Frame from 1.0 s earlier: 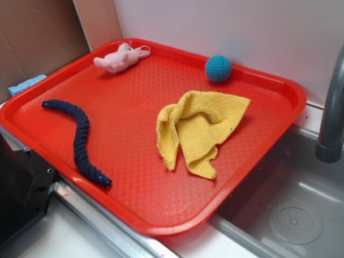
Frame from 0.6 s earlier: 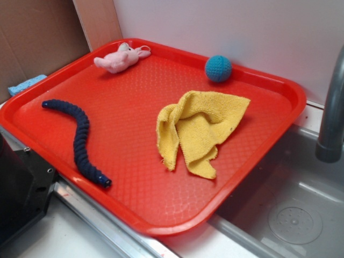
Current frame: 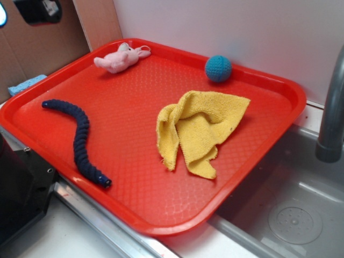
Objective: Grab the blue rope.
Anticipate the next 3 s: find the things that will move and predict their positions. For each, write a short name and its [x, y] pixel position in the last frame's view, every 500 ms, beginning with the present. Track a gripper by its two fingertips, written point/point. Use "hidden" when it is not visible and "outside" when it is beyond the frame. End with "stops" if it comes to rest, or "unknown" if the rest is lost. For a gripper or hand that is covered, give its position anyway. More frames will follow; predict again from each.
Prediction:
dark blue rope: [81, 134] [81, 134] [81, 134] [82, 134] [79, 137] [73, 113] [72, 68]
robot's right gripper: [1, 20]/[44, 17] [24, 63]/[68, 57] [43, 102]/[85, 97] [68, 128]/[107, 123] [78, 126]/[104, 123] [78, 105]/[94, 106] [93, 44]/[108, 45]

